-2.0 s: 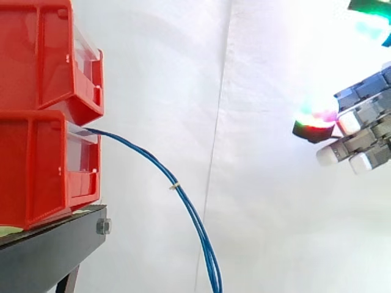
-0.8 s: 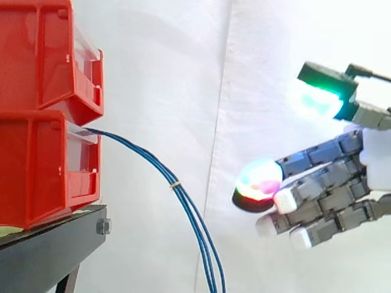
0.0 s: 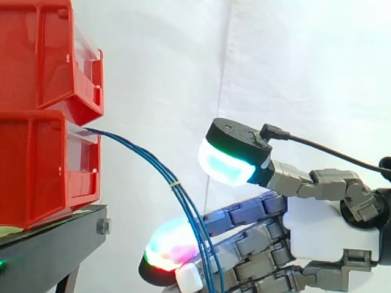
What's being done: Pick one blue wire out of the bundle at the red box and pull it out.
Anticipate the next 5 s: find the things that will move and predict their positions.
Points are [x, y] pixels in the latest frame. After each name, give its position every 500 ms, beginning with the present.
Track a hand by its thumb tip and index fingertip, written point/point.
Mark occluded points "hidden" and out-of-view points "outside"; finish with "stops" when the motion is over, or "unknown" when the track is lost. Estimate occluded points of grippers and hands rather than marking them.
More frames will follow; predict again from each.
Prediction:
blue wire: [180, 189] [180, 189] [180, 189] [180, 189] [183, 188] [195, 181] [213, 170] [226, 162] [235, 157] stops
blue wire: [178, 188] [178, 188] [178, 188] [178, 188] [181, 188] [193, 183] [211, 172] [224, 165] [232, 162] stops
blue wire: [175, 188] [175, 188] [175, 188] [175, 188] [179, 188] [191, 184] [209, 174] [222, 167] [229, 163] stops
five-fingered robot hand: [210, 164]/[162, 237] [197, 163]/[155, 223] [186, 167]/[151, 208] [181, 174]/[150, 200] [184, 179]/[154, 197] [190, 171]/[163, 187] [194, 152]/[171, 165] [197, 137]/[180, 154] [199, 123]/[186, 150] [200, 130]/[186, 148] [209, 125]/[186, 147]

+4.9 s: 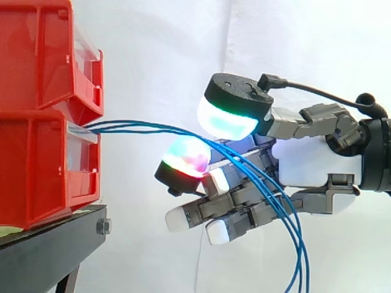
blue wire: [235, 154] [236, 152] [237, 149] [238, 147] [239, 147] [238, 147] [241, 147] [237, 146] [235, 146] stops
blue wire: [233, 159] [234, 157] [236, 154] [238, 153] [239, 152] [238, 151] [240, 150] [235, 152] [233, 152] stops
blue wire: [230, 161] [231, 158] [233, 156] [233, 153] [228, 156] [226, 157] [211, 167] [183, 179] [172, 184] stops
five-fingered robot hand: [209, 125]/[186, 147] [209, 125]/[186, 145] [208, 124]/[186, 143] [196, 115]/[188, 141] [202, 126]/[188, 140] [200, 113]/[188, 140] [208, 129]/[185, 136] [200, 121]/[184, 138] [195, 117]/[185, 140] [195, 120]/[186, 140] [194, 123]/[188, 140]

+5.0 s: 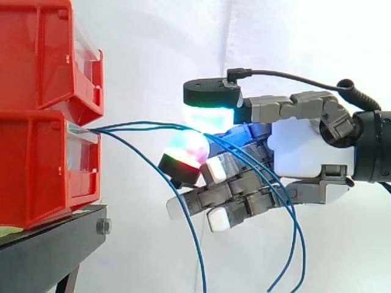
blue wire: [234, 146] [233, 144] [232, 141] [231, 138] [228, 137] [230, 138] stops
blue wire: [232, 152] [233, 150] [234, 148] [235, 146] [237, 145] [238, 146] [241, 144] [241, 144] [236, 145] [231, 145] [224, 149]
five-fingered robot hand: [194, 123]/[188, 140] [195, 117]/[188, 138] [196, 111]/[188, 137] [196, 104]/[188, 136] [194, 110]/[192, 135] [195, 103]/[194, 135] [195, 114]/[197, 133] [194, 114]/[190, 136] [194, 115]/[189, 136] [194, 118]/[189, 135] [195, 113]/[188, 135]

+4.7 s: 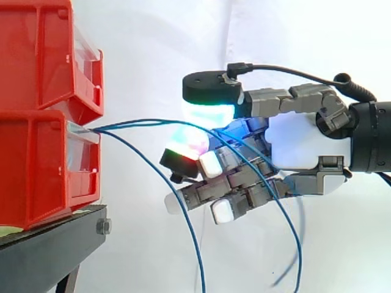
blue wire: [233, 137] [233, 138] [233, 138] [233, 139] [236, 135] [238, 131] [234, 123] [227, 128] [228, 128] [231, 134] [233, 141]
blue wire: [229, 145] [222, 151] [215, 157] [208, 162] [196, 170] [184, 178] [180, 181] stops
five-fingered robot hand: [194, 120]/[189, 135] [195, 108]/[187, 136] [196, 97]/[184, 137] [197, 85]/[181, 137] [197, 99]/[186, 134] [197, 113]/[191, 131] [195, 116]/[191, 127] [191, 105]/[191, 131] [191, 109]/[195, 130] [192, 106]/[189, 133] [192, 100]/[180, 138]

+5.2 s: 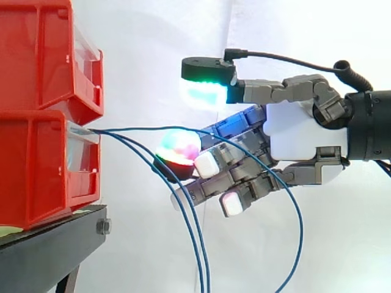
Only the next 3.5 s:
blue wire: [235, 144] [241, 144] [248, 144] [254, 140] [258, 118] [260, 106] stops
blue wire: [170, 186] [170, 186] [170, 186] [169, 187] [165, 189] stops
five-fingered robot hand: [192, 98]/[177, 139] [201, 109]/[192, 140] [211, 120]/[208, 142] [221, 125]/[223, 139] [238, 108]/[241, 122] [247, 98]/[251, 112] stops

